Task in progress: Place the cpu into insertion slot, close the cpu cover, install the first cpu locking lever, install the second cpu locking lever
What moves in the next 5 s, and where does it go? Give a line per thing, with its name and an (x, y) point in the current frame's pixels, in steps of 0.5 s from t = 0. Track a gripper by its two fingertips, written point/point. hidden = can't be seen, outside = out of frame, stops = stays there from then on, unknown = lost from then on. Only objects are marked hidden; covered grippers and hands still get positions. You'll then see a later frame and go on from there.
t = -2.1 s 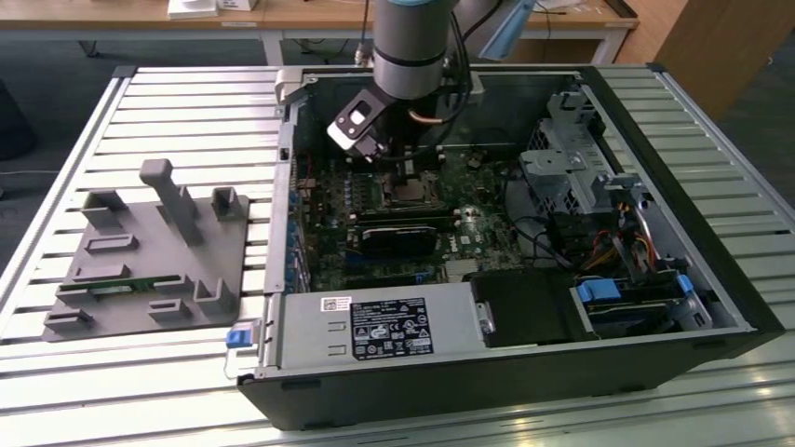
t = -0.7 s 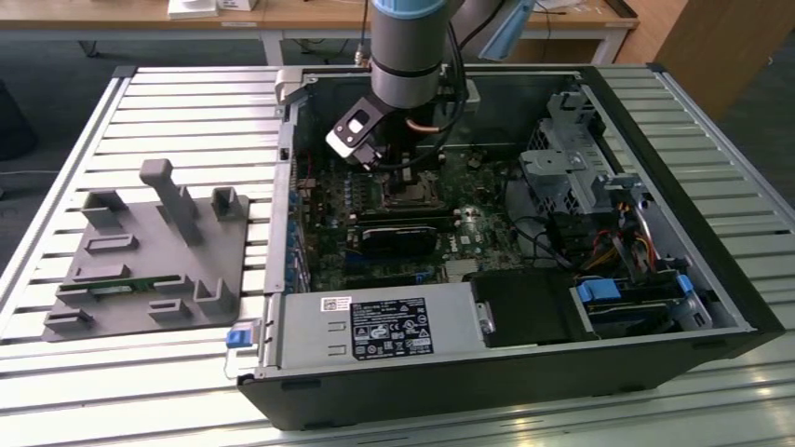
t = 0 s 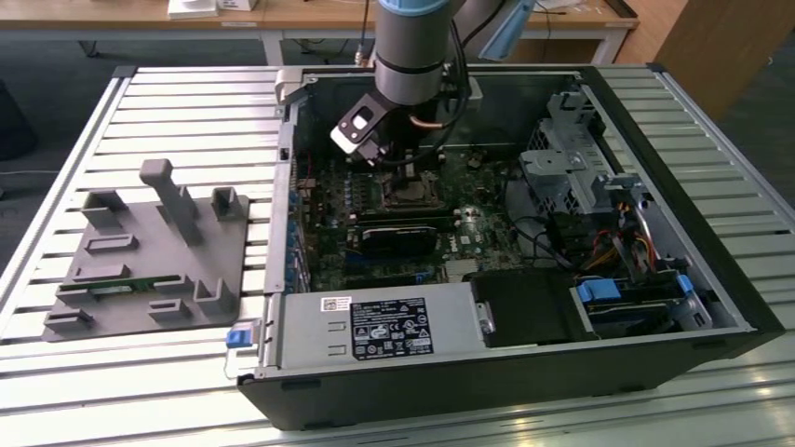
gripper: (398, 195)/(398, 195) (399, 191)/(399, 191) (403, 189)/(403, 189) (408, 189)/(408, 189) (409, 189)/(409, 189) (409, 189)/(409, 189) (409, 189)/(409, 188) (410, 186)/(410, 186) (411, 179)/(411, 179) (412, 170)/(412, 170) (412, 163)/(412, 162)

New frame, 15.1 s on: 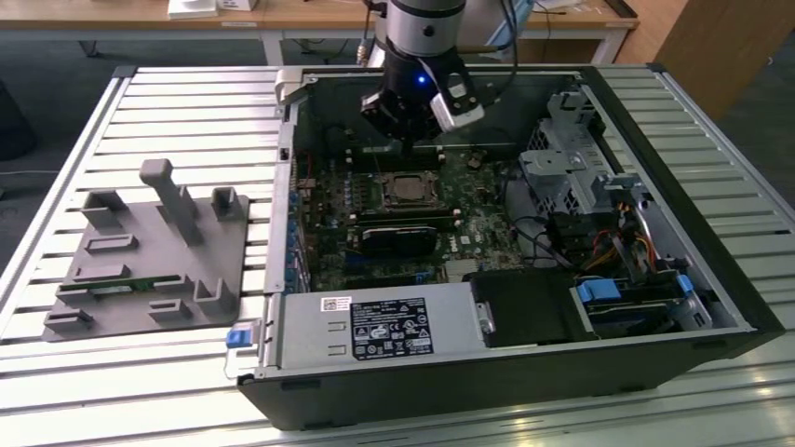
gripper: (405, 164)/(404, 164) (400, 165)/(399, 165) (393, 165)/(393, 165) (388, 166)/(388, 166) (382, 166)/(382, 166) (377, 167)/(376, 167) (373, 167)/(372, 167) (367, 166)/(367, 166) (365, 164)/(364, 164) stops

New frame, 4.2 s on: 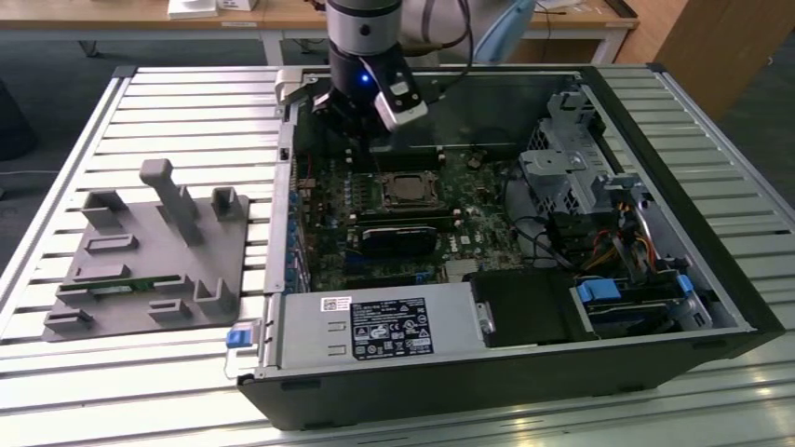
metal cpu locking lever: (378, 161) (378, 161) (378, 161) (381, 161) (388, 161) (394, 160) (397, 161) stops
gripper: (364, 163)/(364, 163) (363, 160)/(362, 160) (362, 158)/(362, 158) (363, 157)/(363, 157) (372, 156)/(372, 156) (381, 156)/(381, 156) (382, 154)/(381, 154) (382, 153)/(382, 153) (385, 154)/(385, 154) stops

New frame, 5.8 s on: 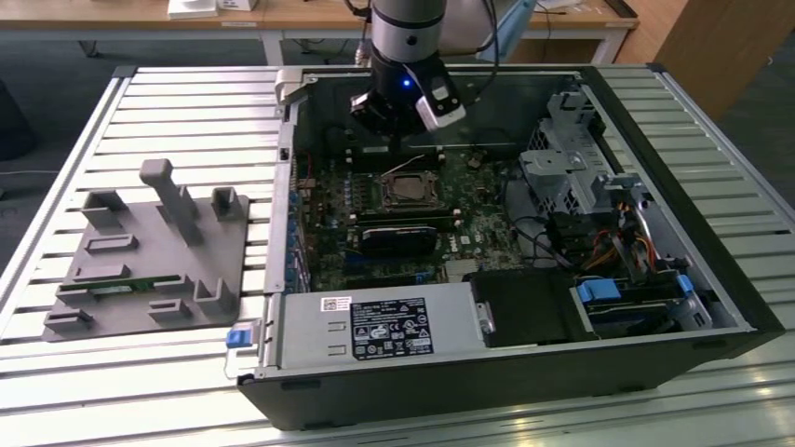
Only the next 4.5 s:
gripper: (393, 158)/(393, 158) (394, 160)/(393, 160) (396, 161)/(395, 161) (398, 162)/(398, 162) (400, 163)/(400, 163) (402, 164)/(402, 164) (404, 164)/(404, 164) (406, 165)/(406, 165) stops

